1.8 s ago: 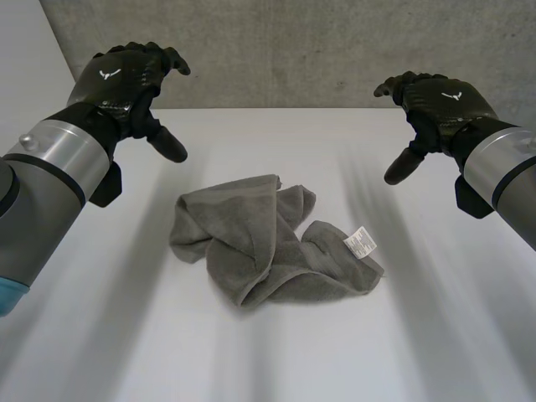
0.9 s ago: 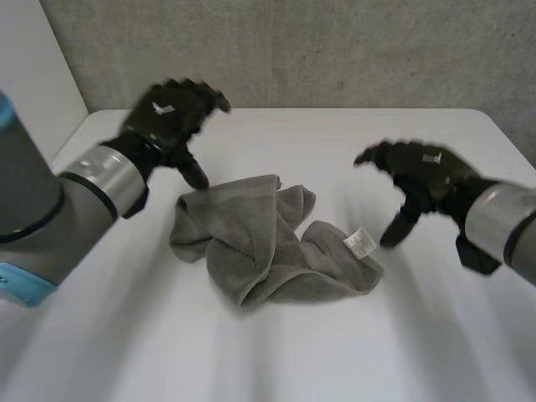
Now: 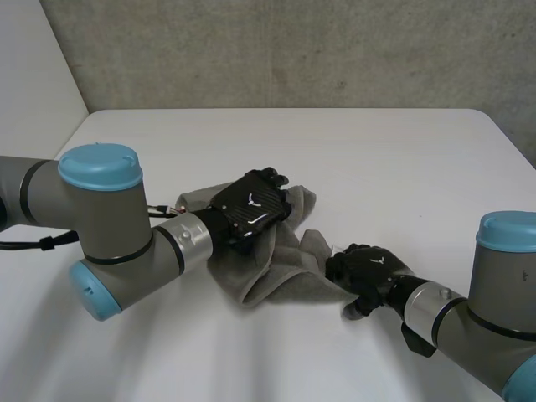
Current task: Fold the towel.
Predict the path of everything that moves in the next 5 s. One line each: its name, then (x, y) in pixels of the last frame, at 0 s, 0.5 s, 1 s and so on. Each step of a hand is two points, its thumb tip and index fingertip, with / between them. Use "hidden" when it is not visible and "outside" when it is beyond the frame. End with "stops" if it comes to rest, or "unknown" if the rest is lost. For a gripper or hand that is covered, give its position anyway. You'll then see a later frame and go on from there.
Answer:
gray towel: (265, 245) (262, 245) (265, 220) (267, 209) (264, 227) (266, 225) (267, 224) (268, 222) (272, 221) (271, 223) (276, 218)
left robot hand: (250, 250)/(288, 214) (256, 231)/(276, 218) (206, 210)/(221, 188) (169, 211)/(182, 183) (166, 249)/(182, 223) (148, 257)/(165, 230) (130, 263)/(148, 232) (124, 269)/(144, 234) (124, 273)/(150, 238) (109, 260)/(136, 230) (96, 216)/(117, 194)
right robot hand: (346, 315)/(328, 276) (338, 316)/(313, 276) (356, 259)/(331, 219) (371, 236)/(345, 199) (374, 273)/(349, 247) (388, 268)/(366, 247) (400, 266)/(381, 248) (417, 256)/(400, 241) (432, 247)/(418, 233) (432, 243)/(418, 229) (444, 216)/(429, 203)

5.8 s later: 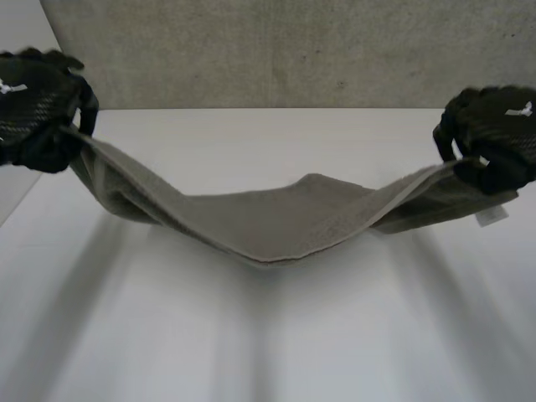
gray towel: (282, 211) (279, 203) (275, 195) (274, 195) (285, 224) (282, 224) (279, 221) (305, 226) (332, 231) (358, 236) (318, 239)
left robot hand: (74, 147)/(85, 136) (85, 148)/(96, 137) (96, 150)/(106, 138) (108, 155)/(117, 143) (120, 174)/(129, 163) (144, 183)/(153, 173) (142, 187)/(153, 172) (139, 205)/(152, 172) (136, 224)/(150, 172) (132, 242)/(148, 173) (135, 245)/(151, 174)
right robot hand: (462, 172)/(448, 162) (455, 168)/(442, 157) (447, 164)/(435, 153) (443, 167)/(432, 155) (452, 196)/(438, 182) (420, 192)/(405, 176) (410, 190)/(390, 162) (451, 200)/(437, 176) (493, 211)/(483, 191) (534, 221)/(529, 206) (317, 186)/(296, 164)

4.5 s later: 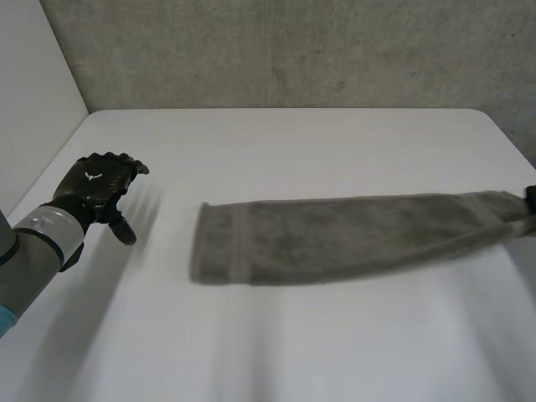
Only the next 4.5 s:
gray towel: (358, 236) (318, 239) (313, 240) (307, 240) (312, 243) (297, 241) (293, 254) stops
left robot hand: (132, 242)/(148, 173) (135, 245)/(151, 174) (175, 241)/(194, 169) (216, 238)/(237, 163) (210, 242)/(230, 168) (200, 239)/(218, 165) (204, 213)/(219, 137) (250, 265)/(266, 194) (243, 259)/(253, 188) (214, 157)/(217, 67)
right robot hand: (534, 221)/(529, 206) (317, 186)/(296, 164) (359, 232)/(338, 211) (402, 279)/(379, 257) (374, 266)/(355, 245) (270, 244)/(250, 222) (297, 259)/(245, 199) (331, 278)/(306, 210) (343, 264)/(323, 194) (389, 162)/(379, 72)

